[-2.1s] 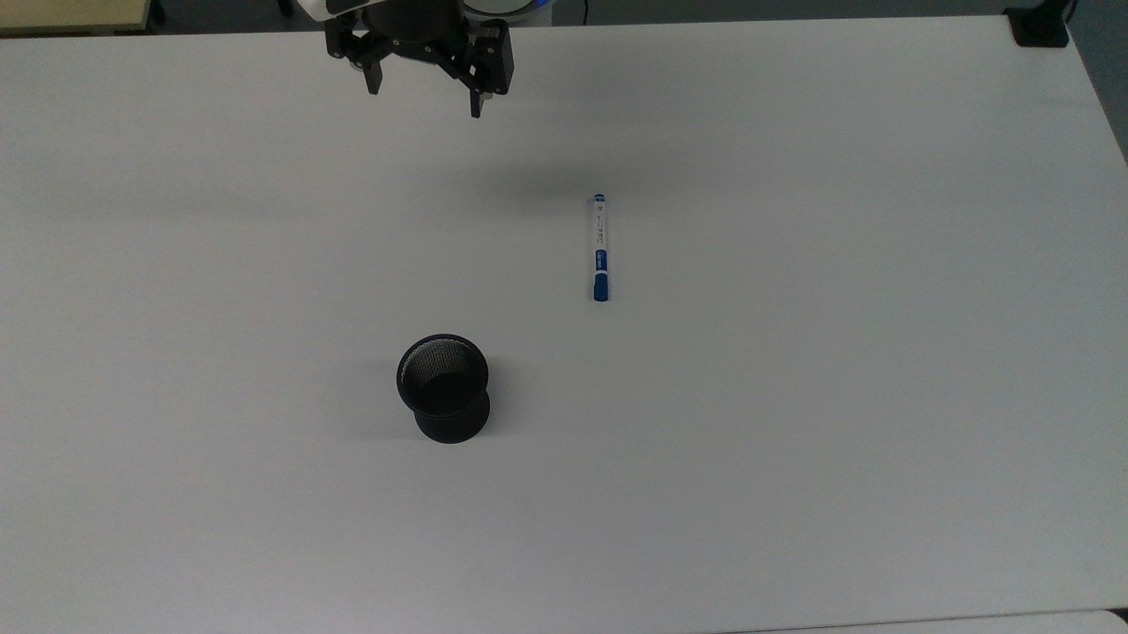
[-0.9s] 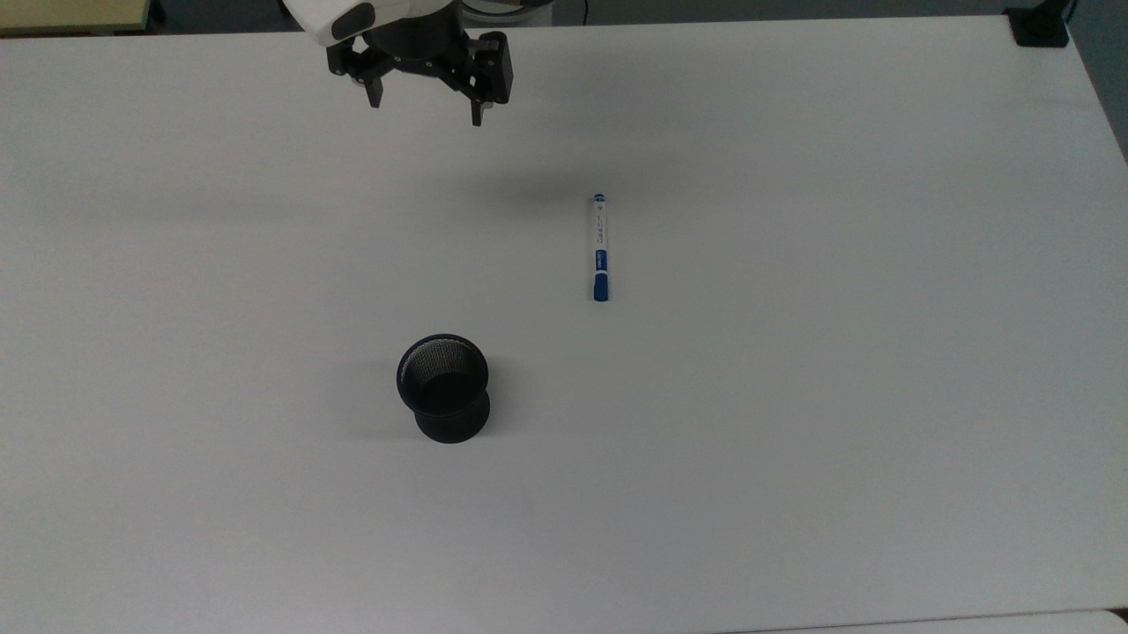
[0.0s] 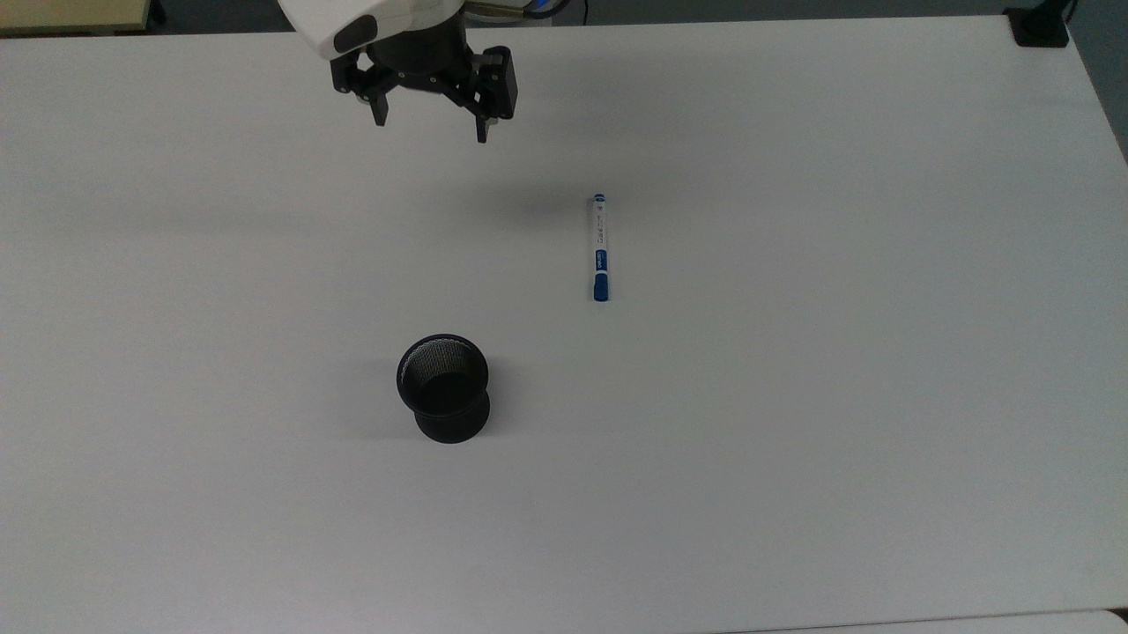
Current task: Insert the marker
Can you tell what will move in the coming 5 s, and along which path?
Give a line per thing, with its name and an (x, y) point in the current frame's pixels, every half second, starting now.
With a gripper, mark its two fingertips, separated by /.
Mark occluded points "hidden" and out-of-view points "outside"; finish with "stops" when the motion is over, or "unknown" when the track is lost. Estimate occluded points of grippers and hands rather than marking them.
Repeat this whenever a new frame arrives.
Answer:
gripper: (387, 121)/(479, 135) (407, 191)/(495, 202) (426, 208)/(512, 218) (461, 235)/(543, 241) (543, 256)/(618, 255) (550, 272)/(620, 271) (552, 276)/(620, 275) (572, 279)/(634, 278) (588, 282)/(621, 281) (585, 284)/(617, 283) (594, 285)/(608, 284)

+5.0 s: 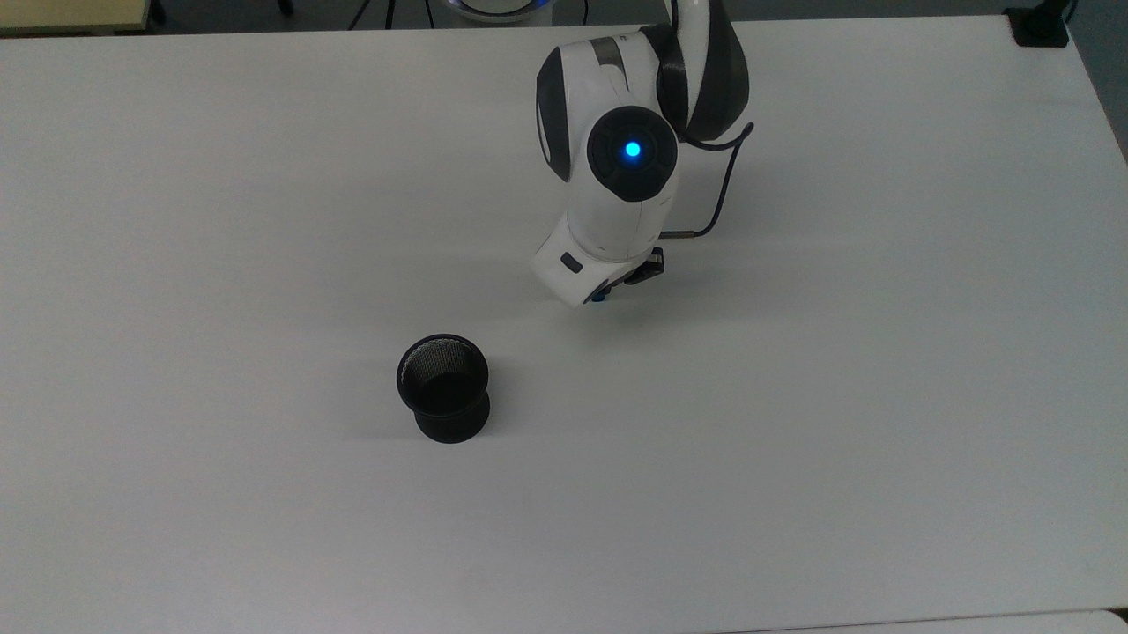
blue and white marker: (598, 248) (584, 250) (562, 253) (395, 274) (355, 319) (432, 377) (446, 392) stops
gripper: (594, 285)/(608, 284) (600, 291)/(613, 290) (556, 283)/(573, 283) (365, 295)/(384, 299) (317, 332)/(336, 336) (399, 397)/(417, 400) (414, 416)/(432, 419) (404, 407)/(448, 414) (381, 369)/(435, 380) (427, 194)/(515, 211) (428, 96)/(519, 108)

